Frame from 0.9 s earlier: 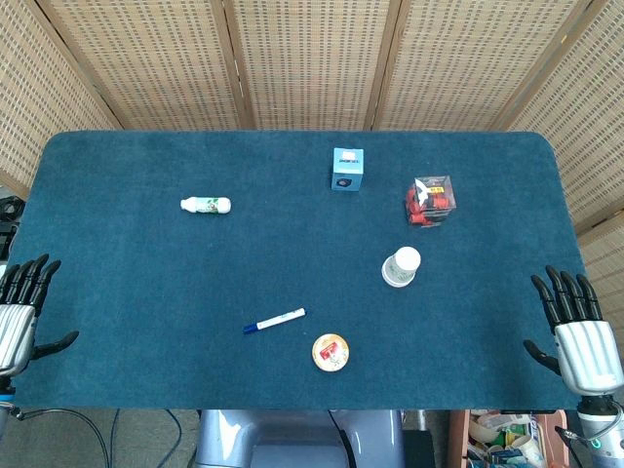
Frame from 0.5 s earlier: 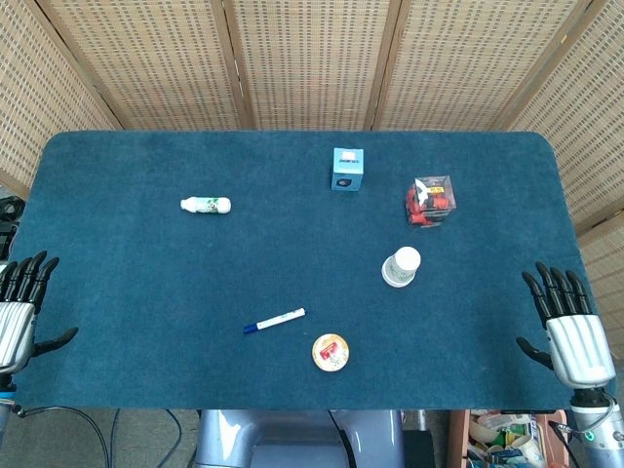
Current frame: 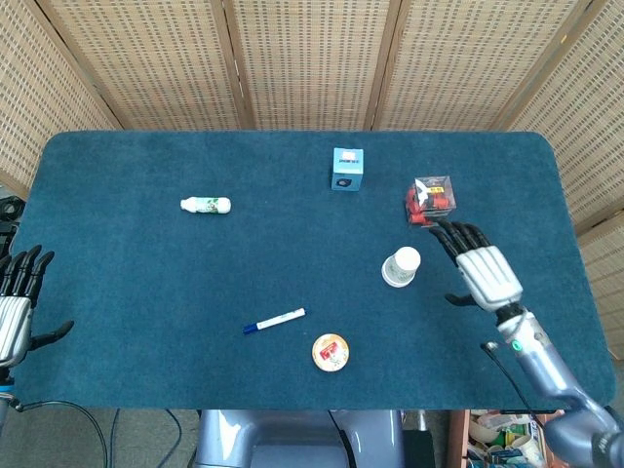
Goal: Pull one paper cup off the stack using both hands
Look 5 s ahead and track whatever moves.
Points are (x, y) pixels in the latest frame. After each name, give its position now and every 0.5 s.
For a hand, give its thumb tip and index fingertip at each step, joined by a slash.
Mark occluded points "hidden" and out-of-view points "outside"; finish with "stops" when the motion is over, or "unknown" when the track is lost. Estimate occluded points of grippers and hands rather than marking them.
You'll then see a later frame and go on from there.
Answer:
white paper cup stack with green print: (401, 266) (401, 266) (401, 266) (393, 262) (360, 244) (334, 235) (322, 240) (322, 243) (324, 244) (327, 244) (349, 232)
white paper cup with blue flower: (400, 269) (400, 269) (399, 269) (391, 265) (357, 246) (330, 236) (318, 241) (318, 244) (321, 245) (323, 245) (293, 247)
left robot hand: (73, 323)/(53, 253) (71, 319)/(51, 249) (72, 316)/(52, 246) (88, 307)/(72, 239) (164, 272)/(162, 208) (231, 250)/(239, 201) (272, 248)/(282, 221) (287, 245)/(294, 226) (294, 241)/(300, 232) (297, 241)/(303, 233) (274, 238)/(281, 229)
right robot hand: (446, 296)/(430, 229) (412, 284)/(393, 231) (400, 279)/(387, 244) (393, 271)/(388, 247) (365, 249)/(366, 225) (341, 238)/(345, 214) (329, 243)/(332, 220) (329, 245)/(331, 222) (331, 247)/(333, 225) (334, 246)/(336, 224) (354, 235)/(357, 214)

